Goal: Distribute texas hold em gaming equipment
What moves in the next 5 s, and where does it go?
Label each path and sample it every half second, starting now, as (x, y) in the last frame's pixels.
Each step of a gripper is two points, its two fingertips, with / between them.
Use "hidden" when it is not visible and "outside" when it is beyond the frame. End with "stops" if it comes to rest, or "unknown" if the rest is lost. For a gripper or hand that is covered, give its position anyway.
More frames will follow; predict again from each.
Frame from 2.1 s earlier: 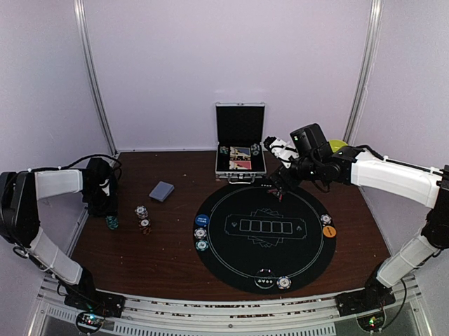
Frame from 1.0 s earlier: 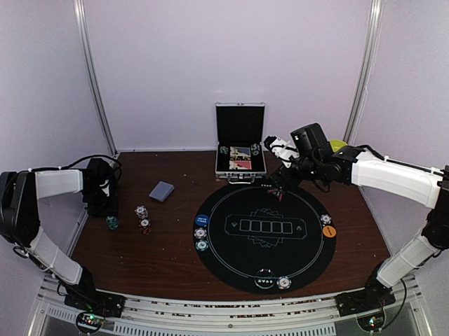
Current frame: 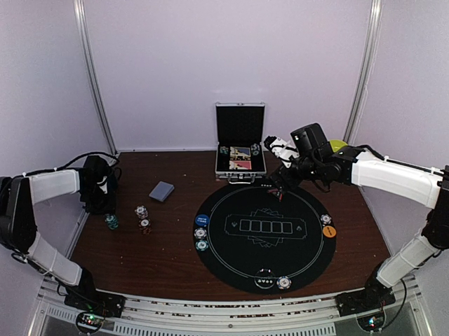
left gripper: (102, 213)/(114, 212) (114, 200)/(125, 198) (187, 220)/(196, 215) (260, 240)/(269, 232) (287, 266)/(298, 261) (293, 282)/(305, 278) (292, 285)/(304, 281) stops
right gripper: (270, 179)/(281, 192) (276, 174)/(287, 188) (291, 163)/(300, 178) (306, 152)/(312, 168) (309, 149)/(315, 166) stops

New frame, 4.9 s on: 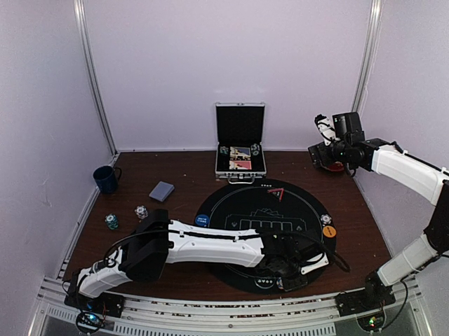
left gripper: (291, 286)/(303, 281) (288, 290)/(307, 286) (286, 286)/(305, 280) (210, 211)/(225, 213) (141, 197)/(156, 199) (104, 207)/(120, 206) (100, 213)/(117, 211) (102, 218)/(119, 215) (103, 219)/(119, 217) (105, 219)/(117, 217) (106, 216)/(117, 214)

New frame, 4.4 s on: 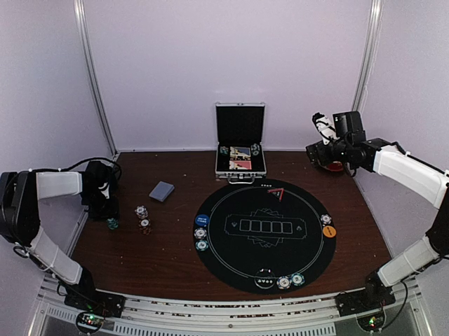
small green poker chip stack: (111, 220) (112, 216) (113, 212) hidden hidden hidden hidden hidden hidden (247, 220) (247, 220)
left gripper: (105, 220)/(116, 218) (106, 216)/(117, 214) (106, 212)/(118, 211) (145, 212)/(155, 211) (210, 213)/(220, 215) (240, 216)/(249, 218) (241, 219)/(251, 222) (242, 221)/(252, 224) (221, 199)/(236, 203) (185, 181)/(200, 184) (143, 206)/(159, 208)
right gripper: (307, 148)/(312, 165) (307, 149)/(312, 165) (307, 149)/(313, 165) (307, 149)/(313, 165) (308, 149)/(313, 165) (308, 148)/(314, 165) (308, 148)/(314, 165) (308, 148)/(314, 165) (294, 160)/(302, 175) (267, 181)/(279, 195) (238, 204)/(251, 215)

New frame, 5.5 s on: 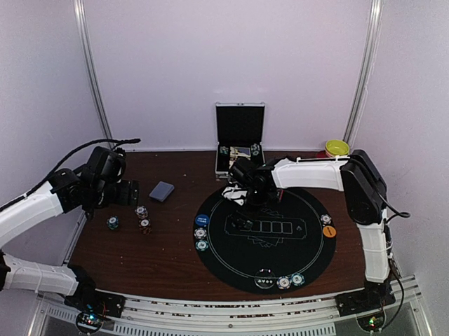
small green poker chip stack: (247, 220) (247, 220) (247, 220) (247, 220) (247, 220) (247, 220) (252, 217) (271, 209) (300, 204) (316, 202) (319, 207)
right gripper: (232, 220)/(247, 229) (241, 215)/(255, 223) (239, 218)/(254, 226) (240, 220)/(252, 227) (242, 218)/(251, 224) (243, 217)/(252, 223) (247, 214)/(257, 220) (266, 206)/(275, 212) (296, 201)/(305, 207) (311, 199)/(320, 206) (315, 204)/(324, 210)

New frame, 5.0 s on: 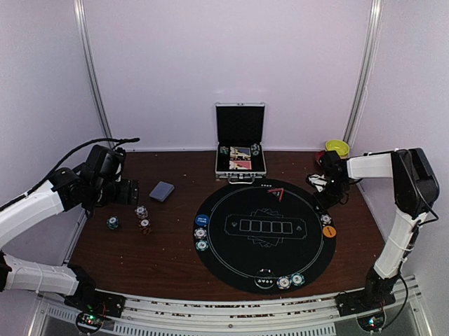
left gripper: (121, 204)/(137, 205) (121, 204)/(137, 205) (121, 204)/(137, 205) (127, 208)/(143, 210) (134, 211)/(150, 212) (140, 213)/(156, 214) (140, 222)/(156, 222) (139, 227)/(155, 227) (138, 230)/(154, 230) stops
right gripper: (315, 204)/(323, 210) (316, 206)/(325, 211) (313, 199)/(323, 208) (289, 174)/(300, 184) (279, 172)/(290, 184) (275, 180)/(287, 193) (272, 183)/(285, 196) stops

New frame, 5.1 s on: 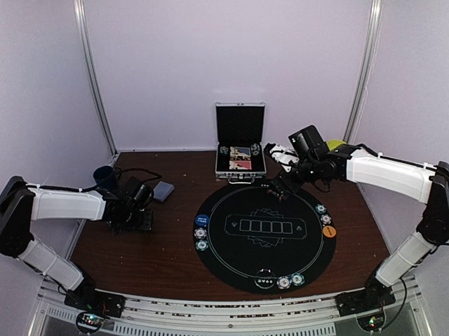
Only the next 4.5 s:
left gripper: (139, 230)/(151, 230) (139, 229)/(150, 229) (148, 233)/(159, 234) (173, 246)/(183, 246) (194, 262)/(204, 257) (198, 266)/(206, 259) (203, 266)/(210, 257) (205, 266)/(212, 256) stops

